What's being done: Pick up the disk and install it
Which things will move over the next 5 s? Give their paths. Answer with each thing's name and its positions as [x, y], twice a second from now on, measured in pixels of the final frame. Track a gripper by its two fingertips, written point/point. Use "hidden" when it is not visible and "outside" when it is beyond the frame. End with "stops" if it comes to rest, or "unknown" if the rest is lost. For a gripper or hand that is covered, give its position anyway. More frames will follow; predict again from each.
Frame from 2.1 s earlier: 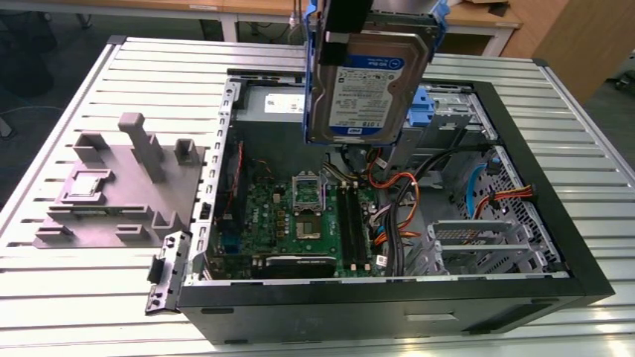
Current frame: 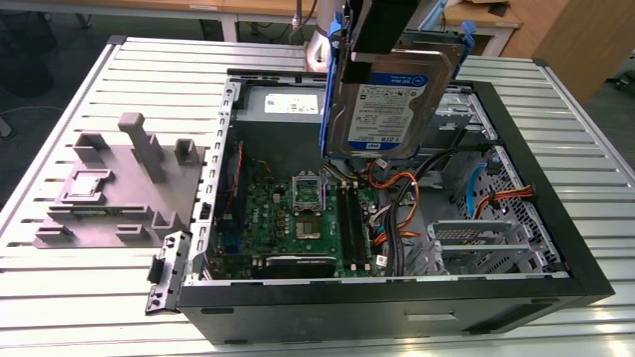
hard drive in blue caddy: [388, 96] [388, 96] [388, 96] [390, 101] [395, 108] [401, 115] [408, 118] [411, 120] [412, 122] stops
gripper: [351, 62]/[354, 81] [352, 62]/[354, 81] [352, 62]/[354, 81] [352, 65]/[355, 84] [355, 74]/[358, 94] [363, 80]/[367, 100] [374, 82]/[378, 102] [375, 86]/[379, 107] stops

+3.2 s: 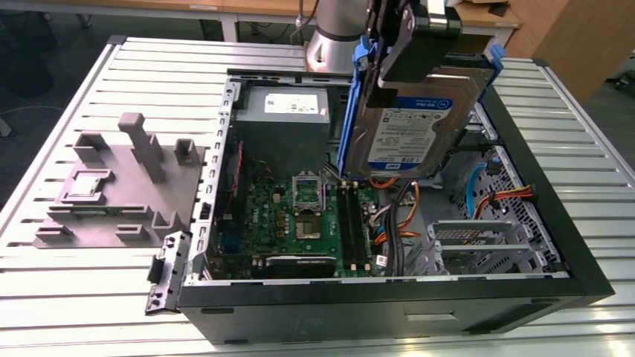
hard drive in blue caddy: [411, 119] [411, 121] [412, 123] [412, 124] [415, 127] [423, 133] [432, 139] [441, 145] [450, 152] [461, 154] [470, 156]
gripper: [374, 83]/[378, 103] [375, 87]/[379, 108] [375, 89]/[380, 110] [375, 89]/[380, 110] [376, 90]/[380, 111] [379, 98]/[384, 120] [399, 101]/[404, 123] [408, 106]/[415, 128] [414, 116]/[421, 139] [429, 120]/[436, 142] [437, 121]/[445, 143]

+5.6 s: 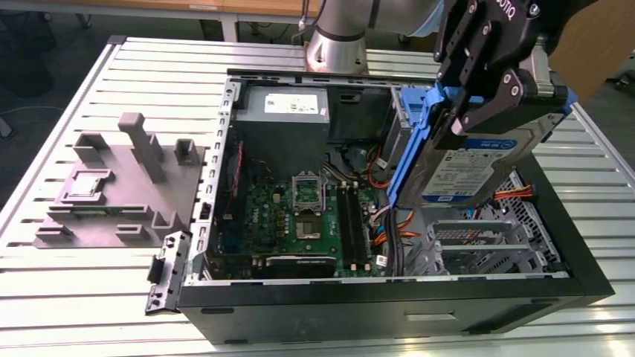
hard drive in blue caddy: [470, 156] [475, 163] [484, 167] [498, 169] [506, 173] [512, 176] [517, 180] [518, 184] [519, 188] [520, 191] [520, 194]
gripper: [437, 121]/[445, 143] [438, 125]/[446, 147] [449, 132]/[458, 155] [465, 133]/[474, 157] [477, 134]/[488, 158] [485, 138]/[496, 161] [490, 145]/[501, 169] [493, 148]/[504, 172] [494, 152]/[505, 176] [493, 156]/[504, 180] [494, 159]/[505, 183]

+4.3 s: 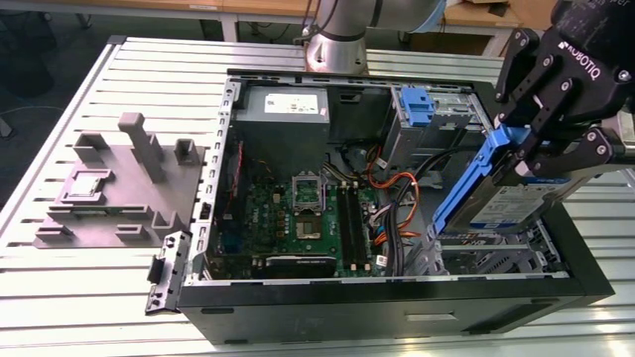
hard drive in blue caddy: [520, 190] [520, 193] [519, 195] [519, 198] [519, 200] [517, 203] [516, 205] [503, 218] [483, 237] [463, 256] [463, 256]
gripper: [493, 155]/[504, 178] [494, 158]/[504, 182] [494, 160]/[505, 184] [494, 163]/[505, 187] [493, 166]/[504, 189] [491, 170]/[501, 193] [489, 173]/[499, 196] [489, 173]/[499, 197] [487, 170]/[500, 200] [484, 176]/[496, 205] [482, 187]/[489, 204]

